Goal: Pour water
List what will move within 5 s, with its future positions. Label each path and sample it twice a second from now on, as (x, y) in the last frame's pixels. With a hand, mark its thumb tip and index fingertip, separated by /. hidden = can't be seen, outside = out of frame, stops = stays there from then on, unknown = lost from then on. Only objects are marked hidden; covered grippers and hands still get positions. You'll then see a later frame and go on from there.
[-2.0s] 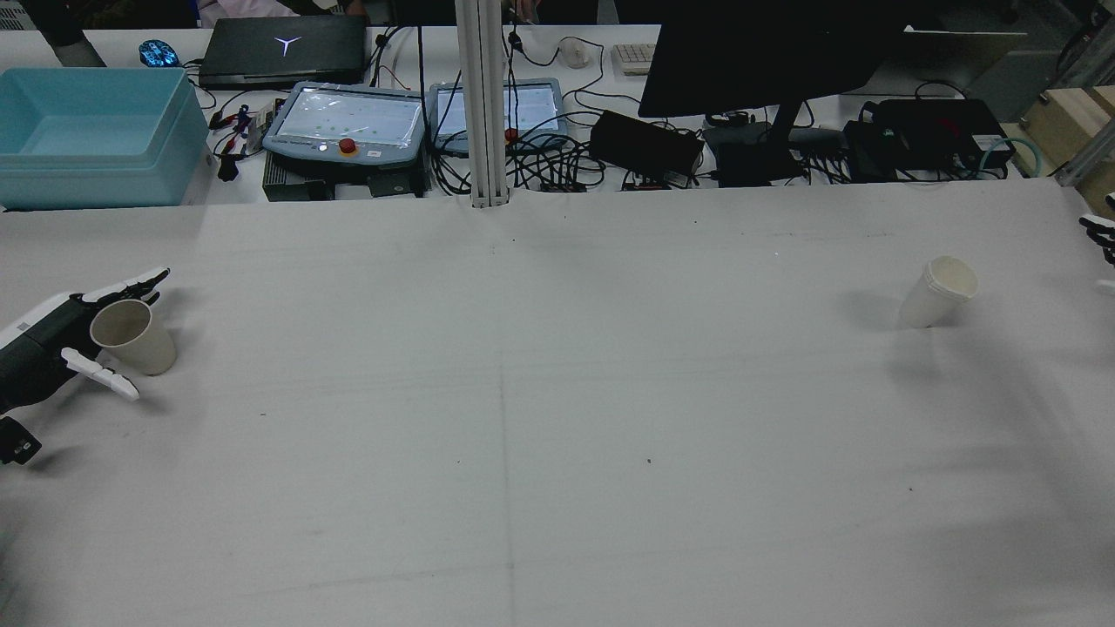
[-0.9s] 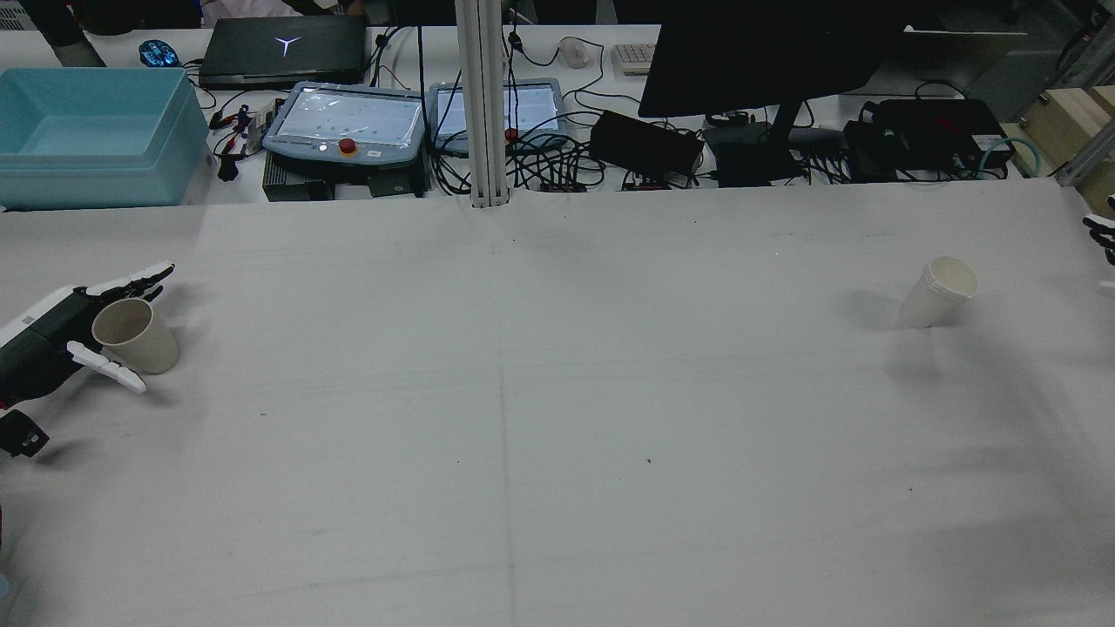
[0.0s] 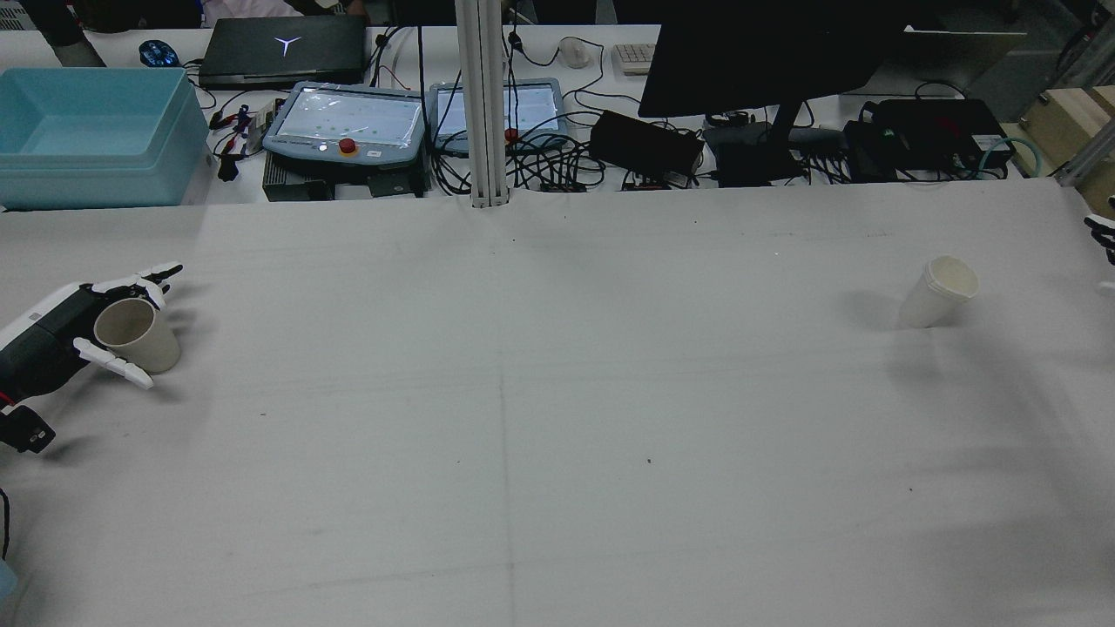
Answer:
beige paper cup: (138, 336) (139, 333) (139, 331) (137, 314) (124, 289) (118, 279) (114, 275) (115, 274) (109, 267) stops
left robot hand: (150, 383)/(164, 307) (156, 378)/(164, 305) (160, 372)/(162, 303) (162, 342)/(157, 284) (153, 314)/(144, 254) (148, 304)/(138, 242) (145, 300)/(136, 237) (147, 298)/(139, 235) (142, 292)/(132, 230) stops
right robot hand: (1103, 284)/(1085, 219) (1105, 282)/(1088, 218) (1108, 279)/(1090, 215) (1113, 272)/(1100, 207) (1113, 290)/(1097, 224) (1078, 302)/(1072, 225) (1035, 308)/(1040, 224) (995, 314)/(996, 230) (970, 319)/(972, 235) (953, 324)/(955, 240) (941, 324)/(943, 242)

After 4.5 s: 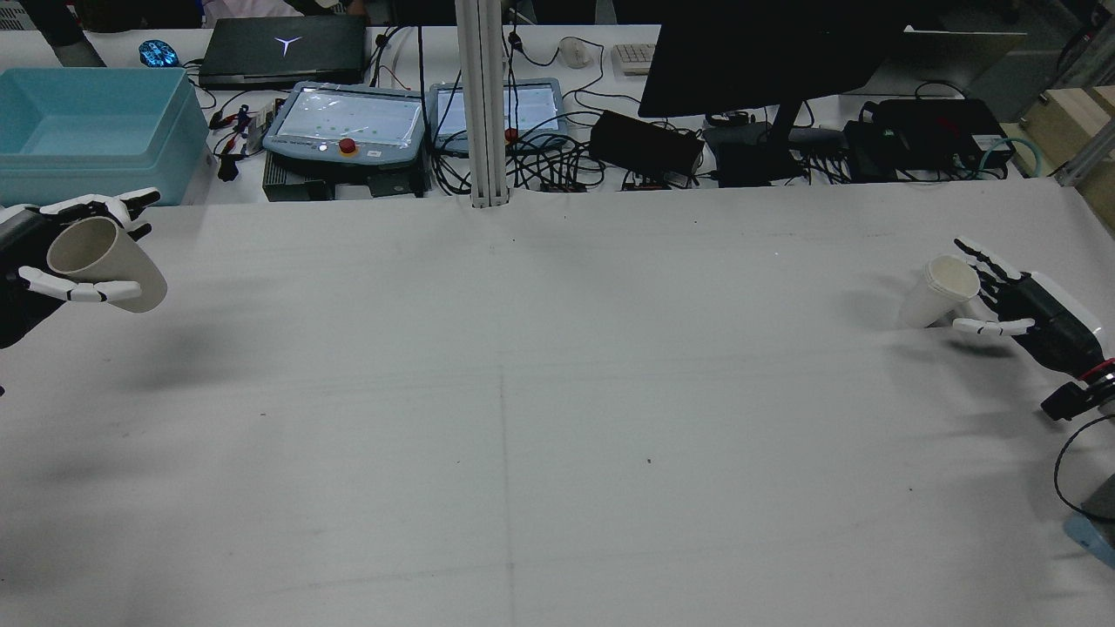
beige paper cup: (106, 265) (106, 265) (105, 265) (103, 263) (105, 263) (107, 263) (144, 262) (224, 259) (312, 269) (368, 285) (391, 289)
white paper cup: (937, 293) (937, 293) (937, 293) (936, 293) (941, 290) (949, 286) (949, 271) (941, 240) (930, 209) (930, 172) (928, 151)
left robot hand: (139, 289)/(129, 228) (138, 289)/(129, 228) (136, 289)/(127, 228) (135, 288)/(126, 227) (136, 287)/(127, 226) (138, 287)/(129, 226) (175, 287)/(167, 226) (255, 285)/(249, 224) (343, 296)/(339, 234) (401, 312)/(396, 253) (423, 314)/(418, 256)
right robot hand: (953, 324)/(955, 240) (941, 324)/(943, 242) (928, 321)/(927, 240) (916, 322)/(910, 247) (915, 317)/(912, 252) (917, 309)/(921, 256) (912, 292)/(921, 246) (899, 264)/(912, 219) (885, 236)/(899, 188) (885, 200)/(896, 152) (882, 177)/(893, 130)

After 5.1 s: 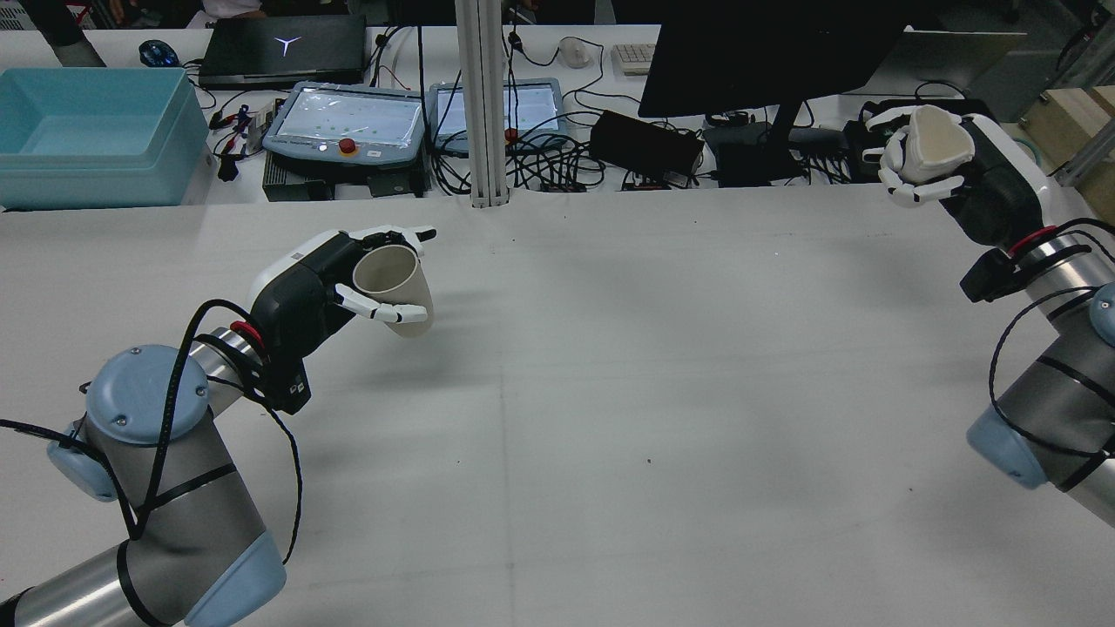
beige paper cup: (394, 289) (427, 324) (511, 338) (613, 313) (689, 305) (712, 316) (711, 287) (712, 275) (708, 267) (702, 261) (721, 260)
white paper cup: (927, 148) (930, 119) (925, 93) (920, 64) (911, 45) (891, 54) (830, 126) (769, 177) (753, 195) (754, 202) (809, 142)
left robot hand: (425, 313)/(420, 256) (458, 350)/(454, 292) (541, 365)/(540, 306) (643, 343)/(643, 283) (720, 337)/(723, 275) (746, 349)/(747, 286) (746, 320)/(748, 257) (746, 307)/(749, 244) (741, 299)/(744, 235) (735, 294)/(739, 228) (756, 294)/(761, 227)
right robot hand: (882, 174)/(892, 127) (882, 147)/(892, 102) (875, 124)/(886, 76) (868, 100)/(878, 50) (861, 83)/(868, 30) (853, 98)/(848, 34) (818, 180)/(786, 92) (779, 224)/(728, 140) (768, 240)/(712, 159) (772, 245)/(714, 167) (805, 194)/(764, 109)

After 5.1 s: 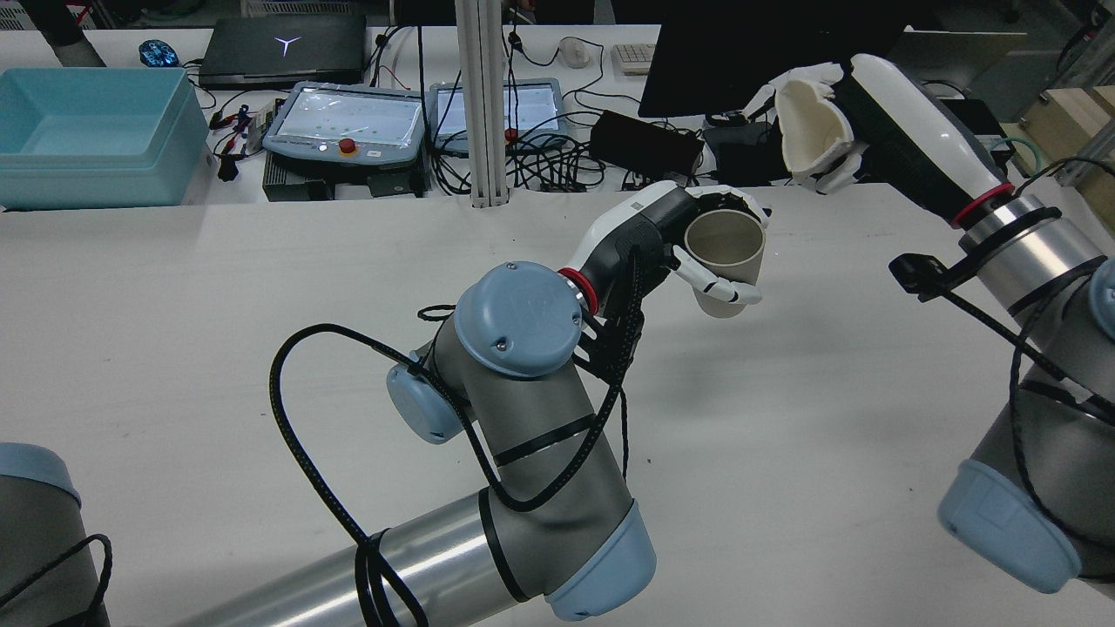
beige paper cup: (725, 260) (698, 263) (643, 231) (524, 124) (383, 130) (291, 198) (220, 267) (176, 304) (152, 322) (143, 334) (140, 339)
white paper cup: (819, 131) (964, 69) (1108, 35) hidden hidden hidden (1089, 239) (1082, 238) (1076, 232) stops
left robot hand: (760, 294)/(765, 226) (735, 302)/(743, 226) (681, 272)/(689, 188) (563, 158)/(567, 73) (418, 161)/(420, 84) (322, 228)/(325, 161) (246, 298)/(250, 237) (201, 334)/(206, 280) (175, 350)/(180, 296) (166, 362)/(171, 308) (146, 366)/(176, 294)
right robot hand: (812, 185)/(773, 98) (938, 119)/(930, 50) (1087, 68)/(1084, 24) outside outside outside (1051, 247)/(1064, 216) (1043, 245)/(1057, 214) (1037, 241)/(1051, 209) stops

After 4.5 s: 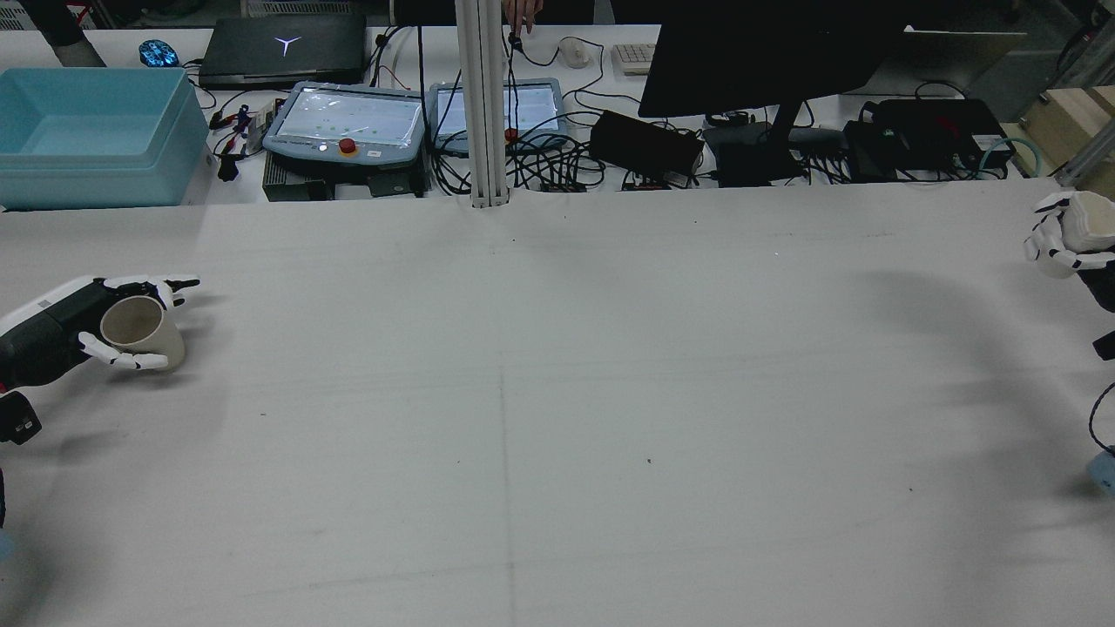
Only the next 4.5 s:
white paper cup: (1075, 232) (1074, 232) (1072, 233) (1054, 237) (1015, 244) (988, 254) (976, 266) (973, 277) stops
left robot hand: (165, 362)/(171, 308) (146, 366)/(176, 293) (126, 369)/(182, 278) (115, 371)/(185, 270) outside outside outside outside outside outside
right robot hand: (1035, 242)/(1049, 211) (1034, 243)/(1048, 211) (1034, 243)/(1047, 211) (1016, 248)/(1030, 215) (978, 258)/(991, 224) (953, 269)/(965, 234) (944, 281)/(961, 223) (953, 293)/(978, 198) (990, 293)/(1007, 190) (1064, 265)/(1070, 150)

